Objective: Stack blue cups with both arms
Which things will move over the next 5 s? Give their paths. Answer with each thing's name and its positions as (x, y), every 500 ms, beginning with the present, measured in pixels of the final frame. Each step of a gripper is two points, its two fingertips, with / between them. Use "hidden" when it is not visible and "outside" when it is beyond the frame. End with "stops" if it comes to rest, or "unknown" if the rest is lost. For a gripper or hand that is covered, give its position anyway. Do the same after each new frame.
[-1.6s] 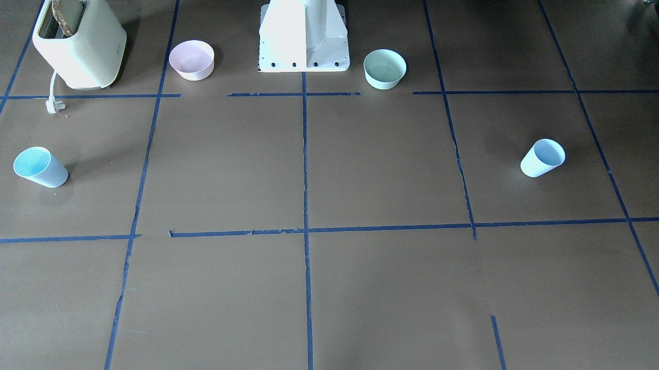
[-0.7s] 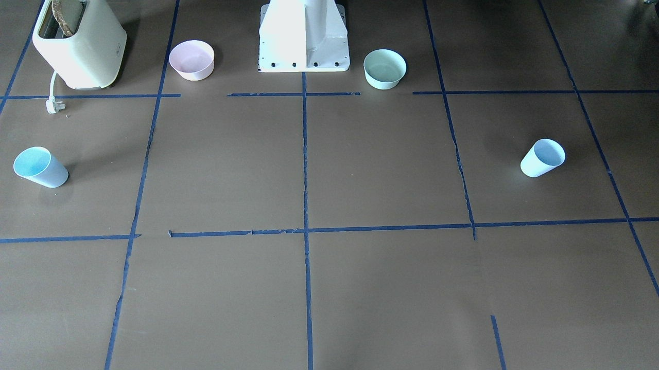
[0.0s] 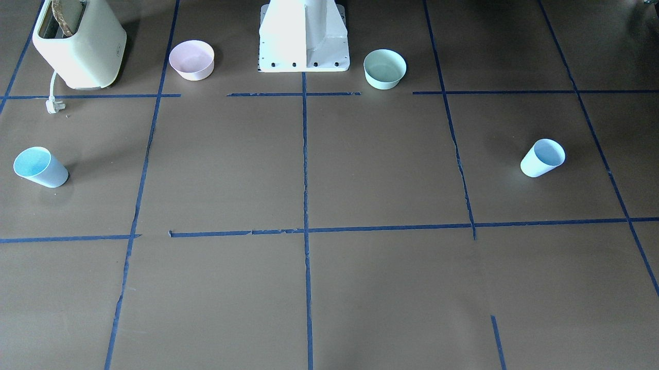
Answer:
light blue cup: (543, 158) (543, 158) (543, 158) (543, 158) (543, 158) (543, 158) (540, 157) (530, 149) (495, 144) (405, 146) (325, 148)
robot's left gripper: outside outside (648, 129)/(613, 129) (600, 145)/(569, 146) (583, 148)/(553, 148) (576, 152)/(545, 153) (565, 155)/(545, 155) (549, 151)/(548, 151) (523, 147)/(522, 147) (401, 144)/(400, 144) (336, 144)/(335, 144)

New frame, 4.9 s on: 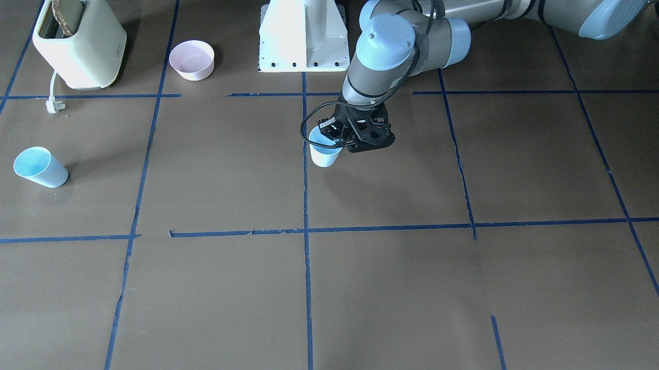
light blue cup: (325, 148) (318, 152) (311, 155) (306, 158) stops
light blue cup: (40, 166) (40, 166) (40, 166) (40, 166) (40, 166) (40, 166) (40, 166) (40, 166) (40, 166) (53, 167) (70, 167)
robot's left gripper: (339, 143)/(338, 144) (323, 152)/(322, 153) (322, 153)/(317, 153) (337, 142)/(304, 145) (384, 118)/(348, 121) (433, 91)/(394, 92) (450, 80)/(411, 81) (453, 79)/(414, 80) (453, 76)/(414, 78) (454, 74)/(415, 75) (482, 78)/(442, 79)
robot's right gripper: outside outside outside outside outside outside (25, 168)/outside (42, 170)/(9, 172) (41, 172)/(21, 174) (36, 174)/(35, 174) (55, 171)/(54, 171)

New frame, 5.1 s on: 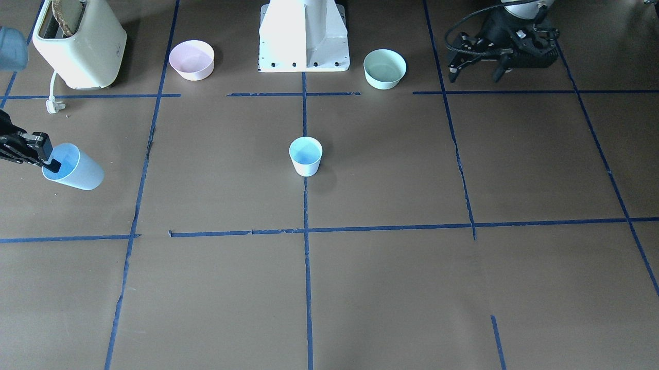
light blue cup: (73, 168) (153, 157) (233, 146) (281, 138) (301, 132) (305, 143) (306, 153) stops
robot's left gripper: (492, 81)/(452, 80) (564, 92)/(521, 90) (600, 102)/(555, 100) (607, 104)/(562, 103) (611, 105)/(566, 103) (612, 105)/(567, 104) (612, 105)/(567, 105) (612, 105)/(567, 105) (617, 105)/(572, 104) (646, 109)/(601, 106) outside
robot's right gripper: (60, 171)/(59, 171) (123, 167)/(122, 167) (233, 148)/(232, 148) (270, 140)/(269, 140) (289, 134)/(288, 134) (292, 134)/(290, 134) (299, 134)/(282, 134) (304, 128)/(264, 130) (247, 127)/(201, 128) (152, 141)/(101, 148) (30, 151)/outside

